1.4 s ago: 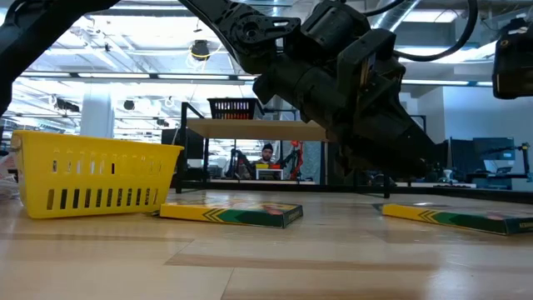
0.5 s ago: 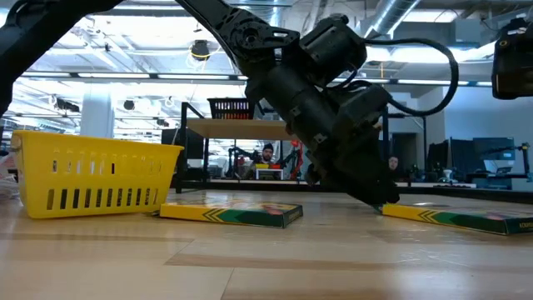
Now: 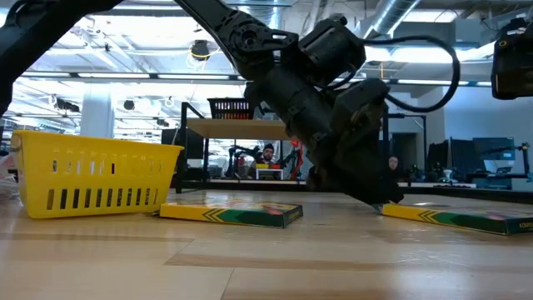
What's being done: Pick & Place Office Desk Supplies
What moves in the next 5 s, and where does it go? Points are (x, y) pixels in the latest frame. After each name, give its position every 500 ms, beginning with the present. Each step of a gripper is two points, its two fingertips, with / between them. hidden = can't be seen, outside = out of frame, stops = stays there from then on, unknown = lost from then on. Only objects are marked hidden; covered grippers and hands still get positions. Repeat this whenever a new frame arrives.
Crayola crayon box: (459, 218) (444, 196) (428, 174) (363, 125) (264, 60) (175, 47) (108, 93) (84, 99) (109, 99) (121, 108) (84, 126)
Crayola crayon box: (232, 213) (232, 213) (232, 213) (232, 213) (232, 213) (232, 213) (237, 213) (245, 213) stops
robot's left gripper: (390, 210)/(400, 202) (397, 209)/(404, 204) (410, 171)/(410, 171) (350, 46)/(351, 46) outside outside (102, 52)/(102, 52) (99, 45)/(99, 45) (112, 40)/(112, 40) (126, 47)/(126, 47) (73, 74)/(73, 74)

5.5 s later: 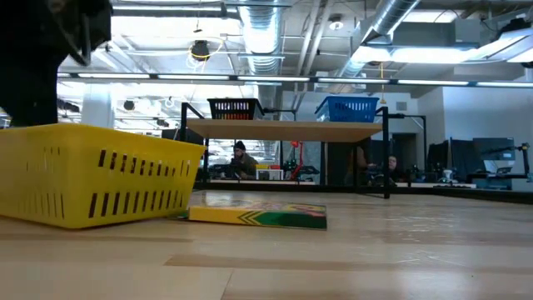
Crayola crayon box: (257, 214) (264, 214) (264, 214) (264, 214) (264, 214) (264, 214) (279, 215) (295, 215) (311, 216) (321, 217) (323, 217)
yellow plastic basket: (94, 175) (97, 175) (94, 175) (92, 175) (94, 175) (97, 175) (149, 176) (202, 178) (247, 178) (270, 179) (289, 181)
robot's left gripper: (53, 137)/(53, 137) (45, 150)/(56, 146) (69, 130)/(89, 120) (122, 42)/(132, 17) outside outside (79, 217)/(82, 221) (149, 204)/(154, 206) (202, 191)/(209, 191) (235, 181)/(243, 180) (254, 174)/(261, 172)
robot's right gripper: outside outside outside (446, 147)/(432, 145) (404, 147)/(399, 146) (411, 135)/(405, 136) (416, 136)/(409, 136) (420, 138)/(414, 138) (422, 138)/(416, 138) (423, 138)/(417, 137) (428, 133)/(421, 134)

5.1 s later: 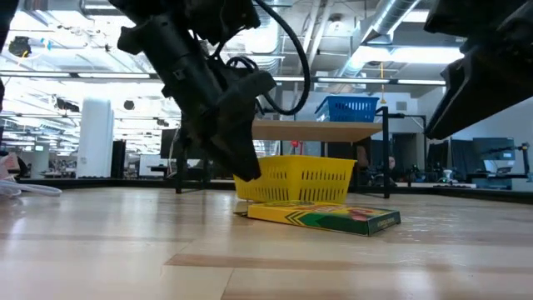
robot's left gripper: (252, 178)/(259, 176) (249, 178)/(258, 170) (236, 202)/(259, 184) (239, 206)/(259, 186) (243, 203)/(263, 182) (251, 196)/(271, 173) (244, 226)/(265, 208) (265, 218)/(278, 205) (275, 209)/(281, 201) (276, 209)/(285, 199) (279, 208)/(291, 192)
robot's right gripper: (434, 134)/(427, 134) (451, 131)/(441, 134) (481, 132)/(459, 140) (439, 190)/(422, 190) (414, 219)/(401, 216) (404, 213)/(393, 211) (404, 213)/(393, 210) (406, 213)/(394, 211) (409, 215)/(397, 213) stops

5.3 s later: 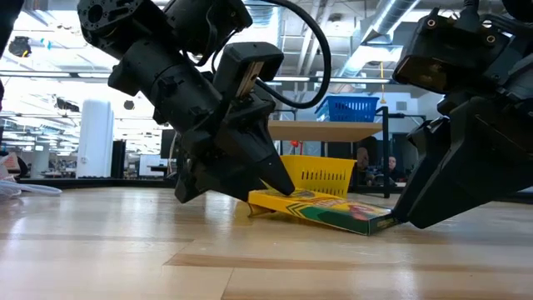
robot's left gripper: (278, 208)/(290, 193) (267, 176)/(277, 163) (243, 194)/(253, 186) (241, 195)/(251, 186) (236, 205)/(246, 195) (234, 209)/(244, 195) (233, 213)/(244, 199) (239, 221)/(249, 207) (233, 227)/(244, 214) (223, 235)/(234, 223) (220, 237)/(227, 229)

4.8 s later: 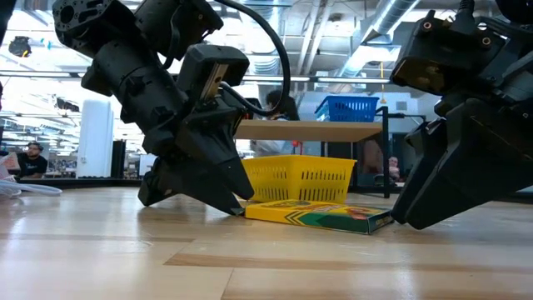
Crayola crayon box: (319, 216) (318, 216) (320, 211) (335, 202) (349, 194) (358, 192) (358, 202) (357, 212) (357, 217) (340, 216) (332, 215)
robot's left gripper: (221, 237)/(232, 225) (222, 234)/(223, 233) (234, 227)/(235, 227) (251, 207)/(251, 207) (276, 143)/(276, 143) (289, 130)/(289, 130) (293, 126)/(293, 126) (266, 178)/(268, 176) (282, 223)/(299, 198) (259, 234)/(274, 218) (261, 210)/(274, 195)
robot's right gripper: (413, 218)/(400, 215) (413, 218)/(400, 215) (410, 216)/(397, 213) (443, 201)/(433, 196) (460, 201)/(450, 195) (453, 201)/(445, 195) (450, 201)/(443, 195) (449, 200)/(442, 195) (449, 198)/(441, 194) (456, 199)/(447, 194) (455, 198)/(446, 194)

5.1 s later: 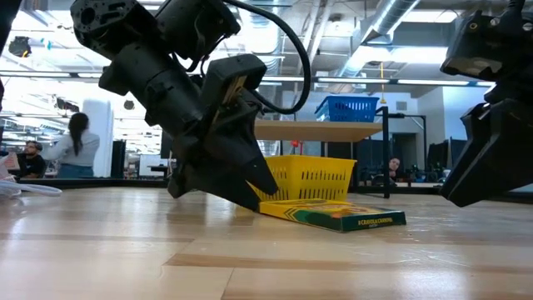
Crayola crayon box: (331, 215) (331, 215) (331, 215) (331, 215) (344, 217) (356, 219) (362, 220) (367, 221) (371, 222) (376, 222) (377, 223)
robot's left gripper: (258, 210)/(271, 196) (242, 191)/(254, 181) (249, 213)/(261, 203) (247, 215)/(259, 205) (255, 234)/(268, 221) (256, 238)/(267, 227) (258, 236)/(264, 230) (243, 248)/(255, 236) (254, 254)/(267, 241) (256, 253)/(260, 248) (262, 250)/(270, 242)
robot's right gripper: (455, 198)/(446, 194) (455, 198)/(447, 194) (454, 197)/(446, 193) (454, 197)/(446, 193) (454, 197)/(446, 193) (454, 197)/(446, 193) (454, 197)/(445, 193) (454, 197)/(445, 193) (454, 197)/(446, 193) (503, 192)/(483, 190) outside/(517, 258)

